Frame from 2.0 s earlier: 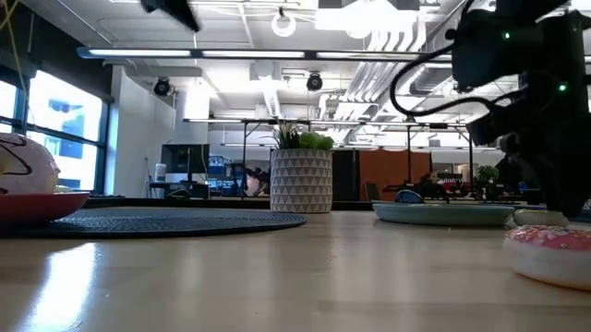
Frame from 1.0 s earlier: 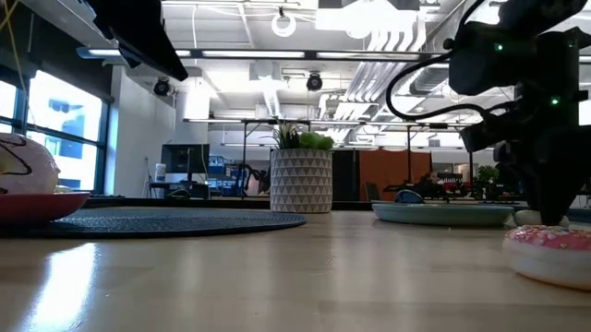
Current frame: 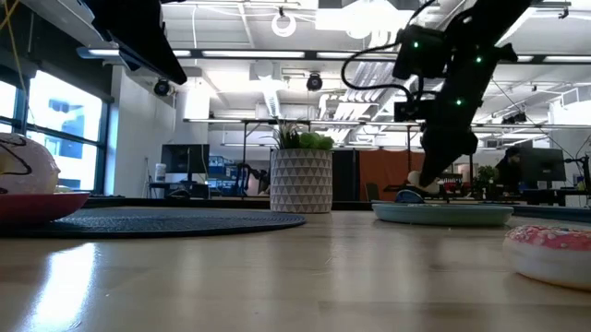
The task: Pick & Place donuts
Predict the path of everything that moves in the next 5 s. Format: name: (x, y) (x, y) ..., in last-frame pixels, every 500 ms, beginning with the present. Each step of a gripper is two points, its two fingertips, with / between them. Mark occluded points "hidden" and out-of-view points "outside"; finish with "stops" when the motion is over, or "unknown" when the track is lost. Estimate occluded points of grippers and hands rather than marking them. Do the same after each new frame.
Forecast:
white donut: (423, 182) (426, 191) (428, 207) (425, 209) stops
pale pink donut: hidden hidden hidden hidden hidden hidden hidden hidden (514, 196) (468, 180) (451, 199)
robot's right gripper: (424, 185)/(424, 185) (431, 192)/(430, 191) (435, 193)/(433, 191) (456, 176)/(451, 174) outside outside outside outside (489, 183)/(489, 183) (479, 173)/(479, 173) (458, 196)/(458, 195)

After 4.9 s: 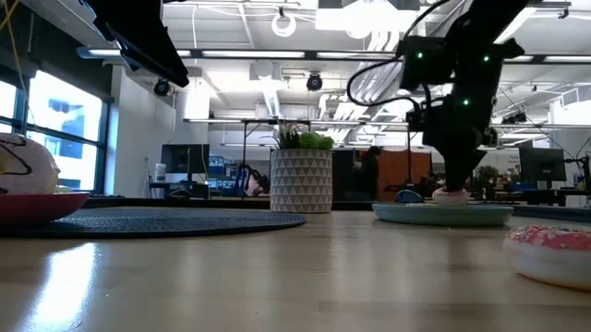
pale pink donut: (451, 197) (451, 205) (452, 211) (452, 211) (452, 211) (452, 211) (452, 211) (452, 211) (452, 211) (450, 211) (446, 211)
pink sprinkled donut: (561, 256) (561, 256) (562, 256) (562, 256) (557, 258) (551, 260) (549, 262) (549, 232) (504, 184) (476, 175) (468, 191)
robot's left gripper: (187, 82)/(185, 74) (187, 82)/(185, 74) (199, 67)/(197, 56) stops
robot's right gripper: (454, 192)/(454, 192) (456, 203)/(460, 198) (415, 138)/(412, 149) (576, 207)/(495, 219) (568, 189)/(512, 193) (553, 234)/(504, 237) (557, 237)/(507, 243) (544, 257)/(536, 258) (480, 155)/(479, 154) (485, 208)/(485, 207) (468, 206)/(470, 203)

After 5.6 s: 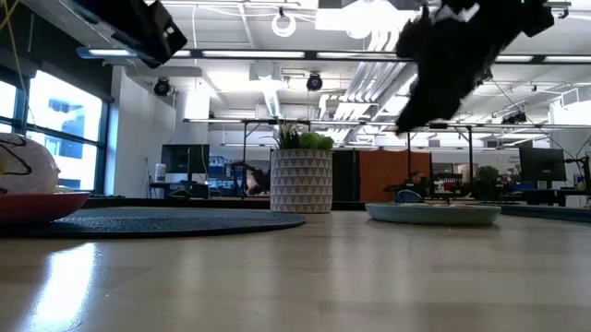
green iced donut: hidden hidden hidden (88, 138) (237, 127) (368, 159) (389, 196) (389, 203) stops
robot's left gripper: (166, 56)/(150, 40) (65, 159)/(17, 147) outside outside (308, 103)/(308, 102) (369, 166)/(369, 165) (379, 199)/(381, 199) (370, 171)/(380, 168) (285, 46)/(287, 33) outside (143, 8)/outside
robot's right gripper: (400, 129)/(400, 137) (388, 88)/(384, 102) (386, 94)/(384, 105) (387, 94)/(385, 105) (399, 108)/(395, 116) (503, 167)/(492, 168) (497, 165)/(487, 165) (487, 154)/(478, 156) (456, 36)/(449, 44) outside outside/(482, 7)

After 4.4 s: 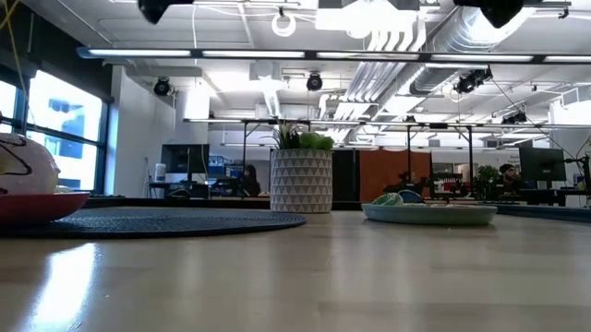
robot's left gripper: outside (148, 6)/outside (145, 30)/(128, 15) (148, 59)/(132, 48) (147, 80)/(131, 71) stops
robot's right gripper: outside/(458, 2) outside (497, 13)/(481, 25) (494, 25)/(479, 36) stops

